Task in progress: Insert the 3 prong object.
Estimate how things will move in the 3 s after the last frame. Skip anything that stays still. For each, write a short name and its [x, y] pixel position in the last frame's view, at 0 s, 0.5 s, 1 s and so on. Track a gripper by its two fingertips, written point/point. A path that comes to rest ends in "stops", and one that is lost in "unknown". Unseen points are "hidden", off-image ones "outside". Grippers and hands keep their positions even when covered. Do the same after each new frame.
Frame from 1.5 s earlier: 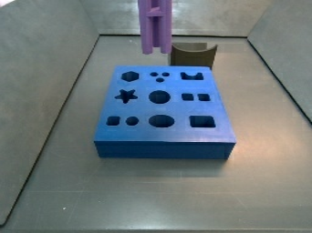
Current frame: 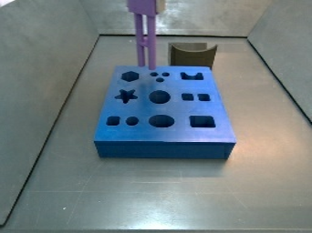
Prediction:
purple three-prong peg: [144, 26] [151, 33] [158, 38] [160, 39] [158, 43] [156, 52] [154, 62]
robot gripper: [160, 12]/[134, 4] [163, 22]/[143, 12] [165, 30]/[151, 19] [168, 31]/[154, 20] [166, 36]/[152, 25] [164, 46]/[150, 35] [162, 57]/[148, 46]

